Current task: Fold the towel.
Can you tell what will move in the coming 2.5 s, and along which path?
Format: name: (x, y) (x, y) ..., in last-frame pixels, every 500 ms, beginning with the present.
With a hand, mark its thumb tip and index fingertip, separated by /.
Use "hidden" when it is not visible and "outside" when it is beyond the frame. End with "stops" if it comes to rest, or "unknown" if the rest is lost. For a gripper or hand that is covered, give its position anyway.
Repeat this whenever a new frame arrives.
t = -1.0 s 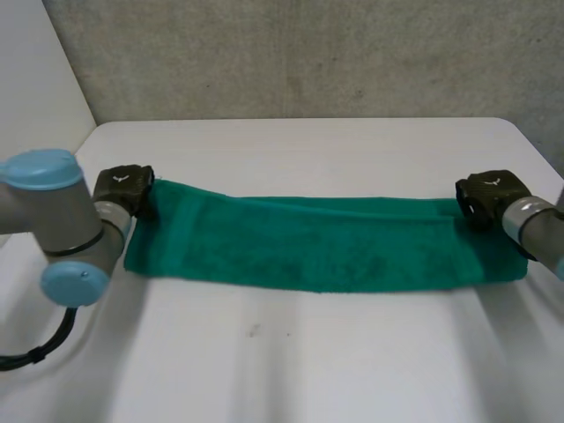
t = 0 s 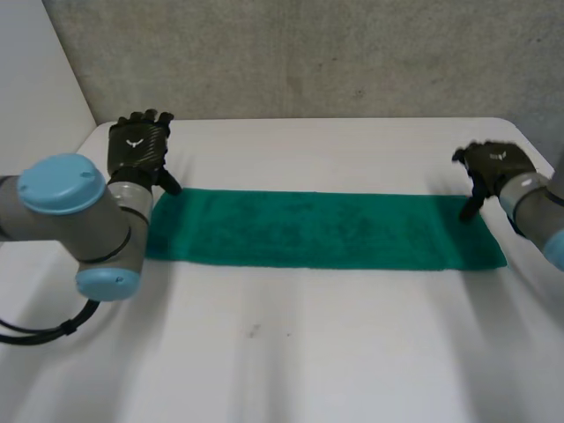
green towel: (323, 229) (318, 234) (314, 238) (307, 241) (296, 241) (284, 241)
left robot hand: (178, 192)/(170, 115) (174, 198)/(168, 118) (171, 203)/(166, 122) (179, 207)/(177, 125) (207, 211)/(208, 130) (235, 214)/(238, 135)
right robot hand: (463, 219)/(454, 159) (392, 233)/(369, 177) (322, 247)/(284, 196) (284, 252)/(241, 201) (294, 244)/(260, 184) (304, 236)/(280, 168)

